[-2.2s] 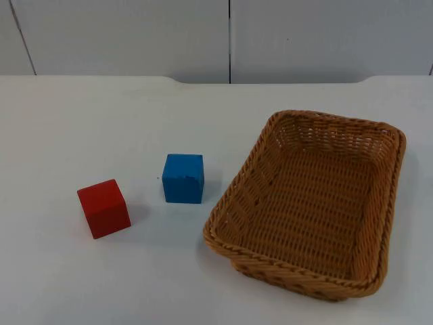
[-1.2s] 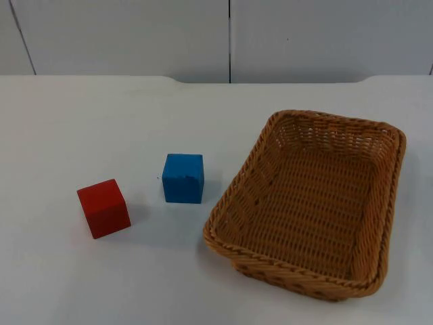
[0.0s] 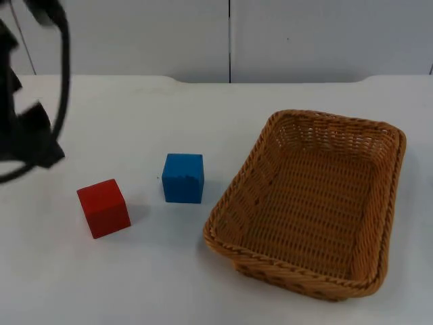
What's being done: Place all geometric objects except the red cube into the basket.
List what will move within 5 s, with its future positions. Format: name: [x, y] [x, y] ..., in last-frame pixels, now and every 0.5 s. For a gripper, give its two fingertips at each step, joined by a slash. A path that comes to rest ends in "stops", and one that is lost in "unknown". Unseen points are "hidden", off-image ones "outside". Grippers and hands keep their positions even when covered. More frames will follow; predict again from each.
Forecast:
blue cube: [183, 178] [183, 178] [183, 178] [183, 178] [183, 178] [183, 178] [183, 178] [183, 178] [182, 162] [180, 123] [177, 84]
robot's left gripper: [12, 97]/[46, 148] [76, 154]/[93, 197] [93, 187]/[109, 228] [95, 194]/[113, 233] [95, 194]/[113, 233] [99, 191]/[116, 230] [144, 139]/[157, 179] [164, 144]/[170, 186] [172, 152]/[173, 195] [176, 163]/[175, 189] [161, 72]/[170, 98]

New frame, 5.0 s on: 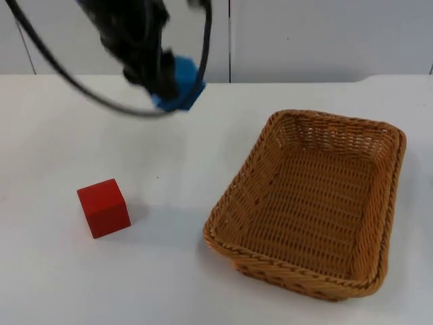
blue cube: [177, 84] [207, 121] [236, 157] [266, 194] [274, 186] [278, 183] stops
brown wicker basket: [310, 204] [306, 204] [303, 204] [300, 204] [294, 204] stops
robot's left gripper: [161, 72]/[170, 98] [253, 26]/[281, 37] [270, 144]/[294, 162] [253, 184]/[276, 203] [255, 147]/[301, 178] [256, 46]/[315, 71] [163, 59]/[220, 78] outside/[18, 82] outside outside outside

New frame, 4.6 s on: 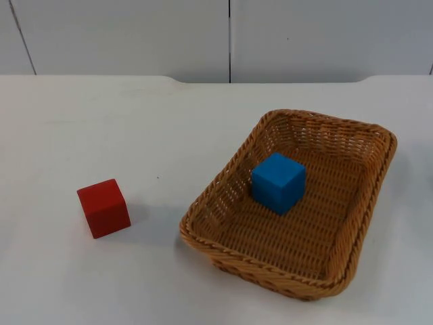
green ball: hidden hidden hidden hidden hidden hidden [330, 89] [316, 140] [304, 157] [288, 151] [280, 149]
robot's right gripper: outside outside outside outside outside outside [324, 93]/[347, 83] [300, 147]/[324, 137] [301, 96]/[340, 83] outside outside

